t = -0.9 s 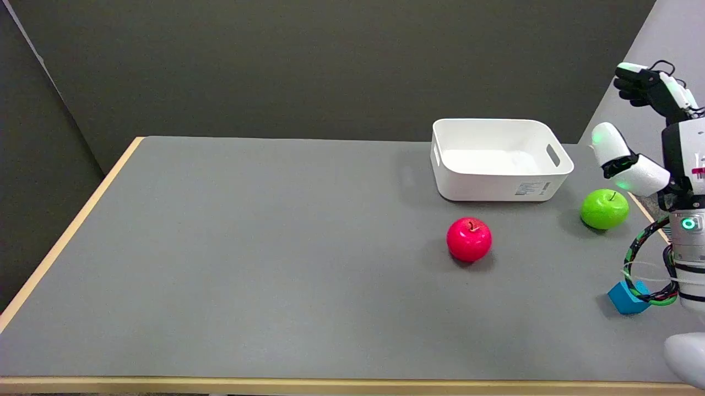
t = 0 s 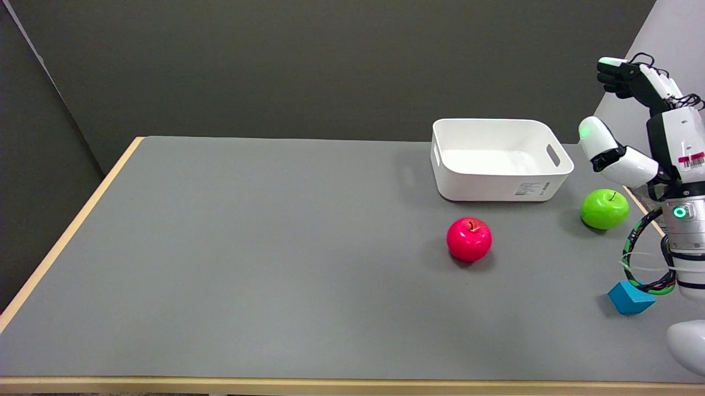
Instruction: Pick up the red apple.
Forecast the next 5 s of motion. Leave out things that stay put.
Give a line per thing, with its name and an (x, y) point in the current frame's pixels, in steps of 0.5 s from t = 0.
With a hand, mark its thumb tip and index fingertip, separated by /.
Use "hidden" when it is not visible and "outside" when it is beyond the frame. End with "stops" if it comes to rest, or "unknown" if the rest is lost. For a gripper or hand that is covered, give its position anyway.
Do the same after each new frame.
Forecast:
white robot hand: (584, 121)/(599, 62) (584, 129)/(594, 73) (565, 127)/(566, 80) (540, 146)/(535, 102) (516, 180)/(505, 135) (491, 214)/(476, 168) (476, 236)/(457, 189) (467, 249)/(446, 201) (460, 254)/(440, 207) (455, 253)/(437, 210) (459, 256)/(441, 218)

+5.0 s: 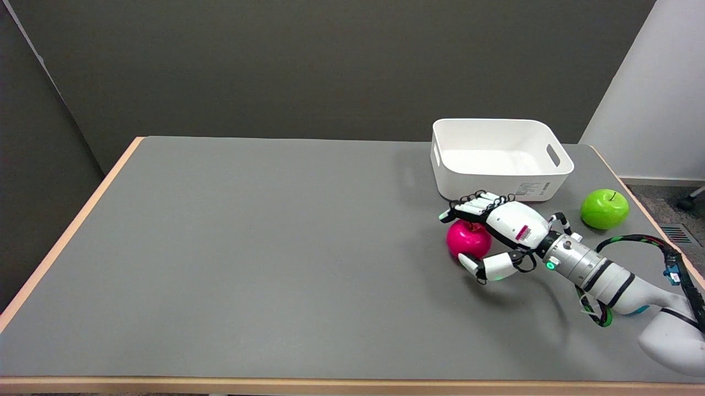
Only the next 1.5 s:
red apple: (469, 241) (475, 243) (479, 235) (482, 175)
white robot hand: (459, 256)/(441, 218) (463, 261)/(449, 225) (464, 264)/(454, 218) (464, 208)/(460, 156)

